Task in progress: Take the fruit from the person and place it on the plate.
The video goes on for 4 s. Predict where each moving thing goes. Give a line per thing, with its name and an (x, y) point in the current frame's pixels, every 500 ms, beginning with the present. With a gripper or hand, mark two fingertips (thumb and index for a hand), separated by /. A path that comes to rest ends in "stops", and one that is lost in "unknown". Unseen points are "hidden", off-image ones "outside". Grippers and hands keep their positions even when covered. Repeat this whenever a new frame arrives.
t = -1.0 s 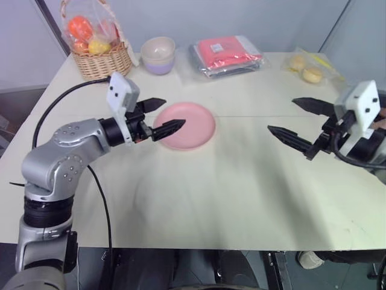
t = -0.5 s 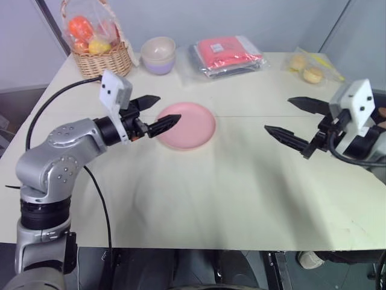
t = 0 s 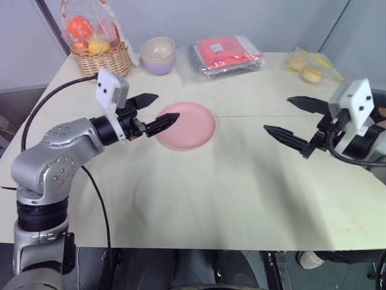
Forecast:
yellow banana: hidden (384, 126) (231, 57) (229, 59) (232, 55) (229, 53) (227, 52) (210, 76) (188, 111)
left gripper: (159, 95)/(180, 114) (159, 96)/(179, 114) (158, 94)/(179, 112) (155, 88)/(178, 102) (157, 86)/(180, 101) (154, 87)/(177, 101) (153, 87)/(177, 101) (147, 88)/(171, 101) (138, 89)/(163, 101)
right gripper: (286, 99)/(264, 126) (287, 99)/(264, 126) (287, 100)/(264, 126) (284, 92)/(259, 118) (245, 51)/(223, 66) (236, 59)/(218, 76) (231, 58)/(218, 70) (214, 84)/(206, 93) (192, 118)/(185, 126)
person's hand: outside outside (239, 47)/(223, 46) (237, 49)/(221, 48) (241, 46)/(224, 43) (238, 43)/(221, 40) (236, 38)/(216, 34) (291, 59)/(275, 64) (372, 105)/(370, 123)

